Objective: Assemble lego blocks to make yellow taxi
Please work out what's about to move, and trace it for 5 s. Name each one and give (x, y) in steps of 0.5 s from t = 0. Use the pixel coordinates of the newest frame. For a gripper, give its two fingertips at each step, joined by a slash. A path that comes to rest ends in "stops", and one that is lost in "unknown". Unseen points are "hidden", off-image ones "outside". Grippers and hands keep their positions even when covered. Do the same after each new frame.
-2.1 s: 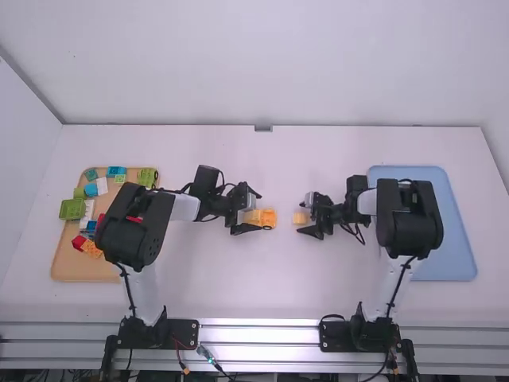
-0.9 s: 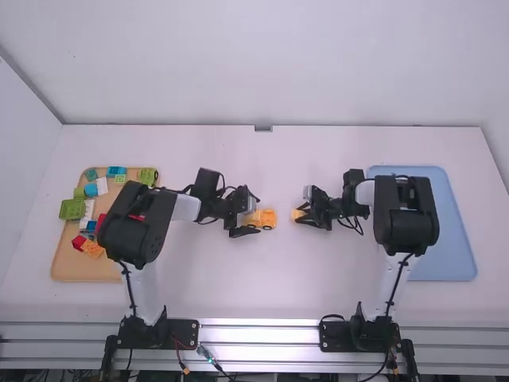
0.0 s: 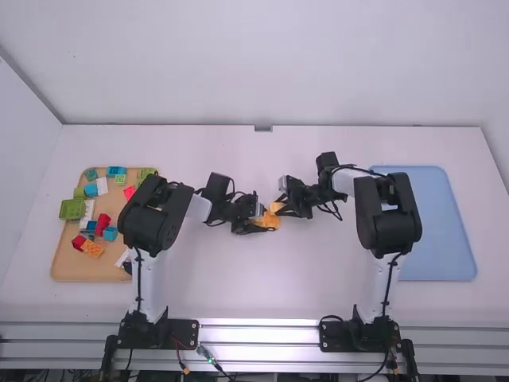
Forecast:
robot's right gripper: (276, 213)/(275, 205) (272, 214)/(272, 205) (271, 219)/(271, 210) (270, 221)/(270, 213) (270, 222)/(270, 211) (270, 222)/(271, 206) (275, 204)/(275, 204) (271, 217)/(271, 217) (271, 217)/(271, 217) (270, 212)/(270, 212) (288, 200)/(295, 180)

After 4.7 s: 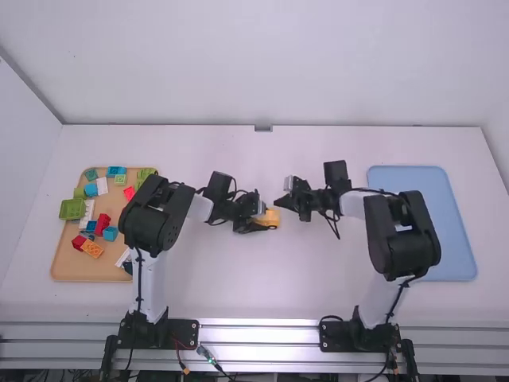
orange-yellow curved lego brick: (92, 249) (92, 249) (92, 249) (92, 249) (92, 249) (92, 249) (92, 249) (93, 249) (95, 241) (123, 225) (189, 198)
robot's left gripper: (268, 211)/(268, 228) (268, 206)/(267, 235) (229, 185)/(236, 213) (128, 193)/(159, 189) (81, 251)/(103, 223) (87, 260)/(103, 241) (85, 256)/(99, 240) (91, 257)/(102, 245) (95, 256)/(101, 248) (101, 215)/(108, 209) (192, 172)/(198, 176)
robot's right gripper: (273, 204)/(273, 204) (292, 200)/(306, 178) (293, 195)/(308, 174) (286, 189)/(301, 166) (288, 186)/(306, 164) (289, 185)/(307, 163) (289, 185)/(307, 163) (289, 185)/(307, 163) (289, 184)/(307, 162) (280, 174)/(298, 156) (265, 170)/(274, 149)

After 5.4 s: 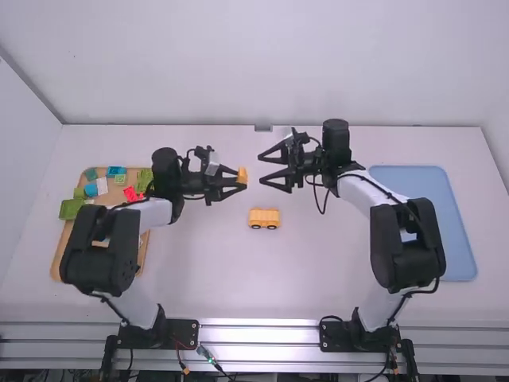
orange-yellow curved lego brick: (242, 176) (253, 172) (253, 169) (253, 169) (253, 169) (254, 169) (280, 174) (267, 178) (243, 196) (230, 216) (231, 216)
robot's left gripper: (243, 175)/(243, 183) (257, 173)/(257, 180) (256, 172)/(257, 179) (256, 172)/(257, 179) (256, 172)/(256, 179) (255, 163)/(257, 187) (244, 178)/(253, 196) (182, 154)/(210, 165) (111, 184)/(150, 181) (101, 194)/(141, 187) (107, 189)/(146, 184)
robot's right gripper: (262, 180)/(260, 158) (249, 181)/(248, 165) (250, 176)/(250, 166) (250, 176)/(250, 164) (250, 173)/(250, 166) (252, 166)/(254, 160) (274, 171)/(279, 166) (259, 176)/(264, 170) (228, 195)/(230, 188) (223, 217)/(224, 209) (224, 217)/(225, 206)

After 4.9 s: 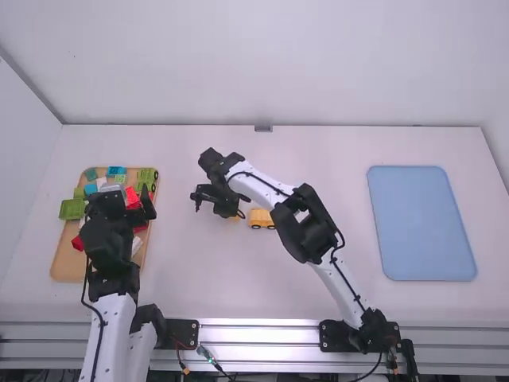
orange-yellow curved lego brick: (231, 216) (231, 216) (231, 216) (231, 216) (231, 216) (231, 216) (231, 216) (232, 215) (235, 211) (237, 207) (251, 209)
robot's left gripper: (105, 191)/(144, 185) (124, 185)/(160, 186) (171, 176)/(193, 193) (224, 190)/(228, 218) (230, 197)/(231, 226) (232, 200)/(234, 228) (233, 210)/(233, 223) (233, 214)/(233, 222) (231, 212)/(232, 220) (239, 203)/(239, 212) (259, 205)/(259, 214)
robot's right gripper: (224, 216)/(226, 207) (218, 219)/(224, 193) (242, 189)/(250, 165) (247, 185)/(258, 162) (268, 205)/(276, 176) (271, 227)/(276, 197) (271, 230)/(275, 202) (273, 227)/(279, 200) (271, 226)/(278, 198) (270, 227)/(275, 199) (264, 229)/(266, 202)

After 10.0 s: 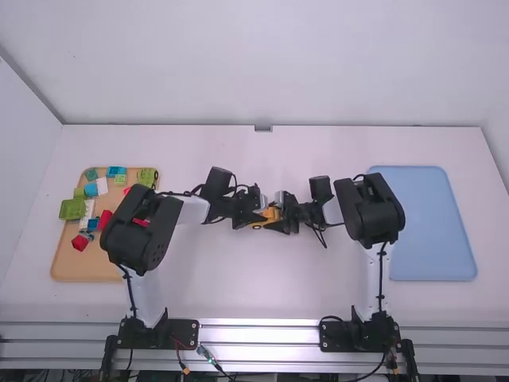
yellow lego car base with wheels: (265, 219) (265, 219) (265, 218) (264, 217) (264, 217) (263, 217) (262, 215) (273, 215) (326, 217) (379, 219) (410, 220)
robot's left gripper: (265, 213)/(266, 221) (265, 211)/(266, 220) (266, 210)/(267, 218) (266, 209)/(267, 218) (266, 210)/(267, 220) (263, 207)/(265, 220) (250, 200)/(252, 214) (202, 167)/(214, 190) (187, 170)/(211, 181) (176, 161)/(204, 168) (172, 173)/(200, 172)
robot's right gripper: (264, 225)/(265, 208) (264, 225)/(265, 208) (264, 223)/(265, 207) (264, 223)/(265, 207) (263, 223)/(264, 207) (263, 223)/(264, 207) (263, 222)/(264, 206) (262, 216)/(264, 200) (326, 174)/(340, 166) (405, 199)/(424, 205) (398, 210)/(428, 224)

